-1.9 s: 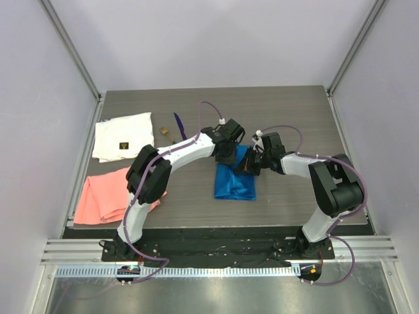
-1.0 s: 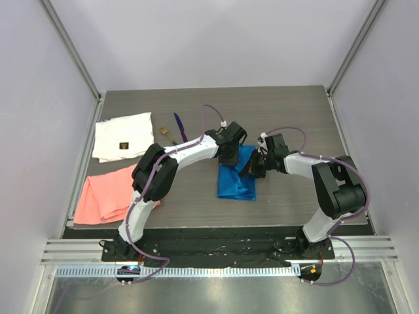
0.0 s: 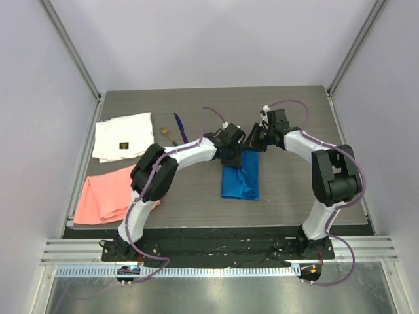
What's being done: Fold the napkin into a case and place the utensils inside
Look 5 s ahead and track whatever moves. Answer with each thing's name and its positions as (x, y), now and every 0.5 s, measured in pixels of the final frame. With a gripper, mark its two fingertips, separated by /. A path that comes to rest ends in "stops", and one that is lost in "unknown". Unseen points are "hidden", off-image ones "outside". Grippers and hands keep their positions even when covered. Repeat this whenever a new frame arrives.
robot's left gripper: (236, 168)/(241, 167) (237, 169)/(243, 169) (243, 171)/(244, 171) (242, 179)/(243, 179) (242, 174)/(244, 174) (234, 182)/(235, 182) (231, 152)/(232, 152) (229, 148)/(229, 148) (230, 150)/(230, 150) (232, 153)/(232, 153) (232, 155)/(232, 154)
robot's right gripper: (241, 149)/(241, 149) (240, 157)/(240, 157) (240, 158)/(240, 158) (241, 158)/(241, 158) (245, 149)/(246, 149) (242, 152)/(242, 152) (237, 144)/(237, 144) (235, 144)/(235, 144) (235, 146)/(235, 146) stops

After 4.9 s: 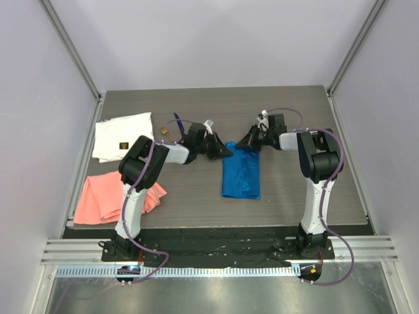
robot's left gripper: (232, 155)/(232, 154) (231, 151)/(232, 150) (232, 169)/(234, 168) (233, 184)/(234, 184) (232, 189)/(233, 189) (228, 192)/(230, 191) (248, 157)/(250, 157) (237, 170)/(245, 170) (249, 188)/(261, 192) (248, 188)/(259, 193) (253, 193)/(256, 194)
robot's right gripper: (237, 147)/(237, 147) (237, 145)/(237, 145) (241, 137)/(243, 138) (241, 148)/(242, 149) (239, 164)/(239, 164) (240, 160)/(242, 161) (253, 155)/(261, 159) (256, 166)/(264, 170) (270, 164)/(279, 172) (279, 159)/(291, 169) (271, 164)/(282, 172)

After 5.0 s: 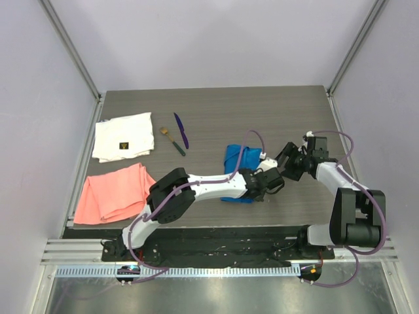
blue napkin: (241, 173) (238, 173) (242, 177) (243, 181) (244, 185) stops
robot's left gripper: (253, 193)/(255, 194) (248, 194)/(248, 194) (253, 191)/(253, 191) (253, 194)/(253, 194) (255, 198)/(255, 198) (251, 195)/(258, 196) (246, 153)/(246, 153) (247, 158)/(247, 158) (245, 160)/(245, 160) (246, 152)/(247, 152) (240, 160)/(240, 160)
robot's right gripper: (270, 164)/(281, 173) (261, 155)/(273, 165) (255, 161)/(265, 170) (255, 158)/(260, 163) (256, 159)/(258, 161) (257, 159)/(257, 159) (257, 159)/(257, 159) (255, 160)/(255, 160) (252, 156)/(252, 156) stops

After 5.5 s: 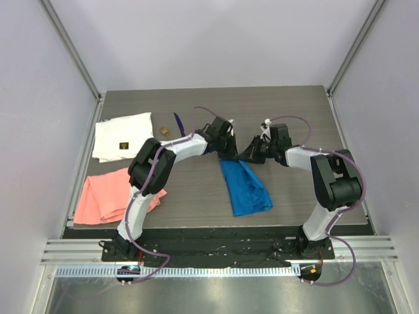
blue napkin: (245, 188) (243, 188) (243, 189) (243, 190) (242, 191) (242, 193) (243, 194) (245, 196) stops
robot's left gripper: (239, 160)/(239, 160) (237, 160)/(237, 160) (229, 154)/(233, 154) (227, 166)/(232, 168) (221, 168)/(228, 171) (227, 169)/(227, 169) (230, 171)/(230, 171) stops
robot's right gripper: (239, 158)/(239, 159) (237, 160)/(238, 160) (239, 162)/(239, 162) (237, 162)/(238, 162) (237, 163)/(237, 163) (234, 165)/(234, 165) (233, 173)/(233, 173) (233, 171)/(234, 172) (233, 173)/(238, 175) (233, 175)/(234, 175) (232, 176)/(233, 176)

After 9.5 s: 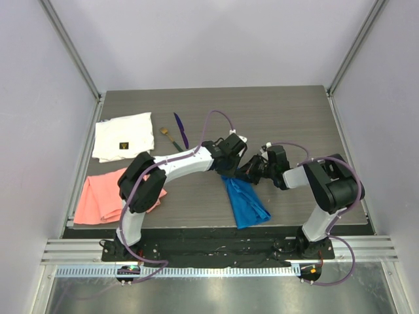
blue napkin: (244, 200) (242, 200) (244, 194) (243, 191) stops
robot's left gripper: (232, 177)/(232, 177) (233, 177)/(233, 177) (230, 175)/(233, 176) (223, 169)/(227, 171) (217, 173)/(217, 173) stops
robot's right gripper: (232, 175)/(232, 175) (229, 172)/(229, 172) (226, 168)/(226, 168) (225, 170)/(226, 171) (222, 171)/(223, 172) (218, 170)/(221, 173) (221, 172)/(224, 174) (223, 170)/(226, 173) (223, 170)/(225, 172) (226, 171)/(226, 172) (220, 175)/(220, 175)

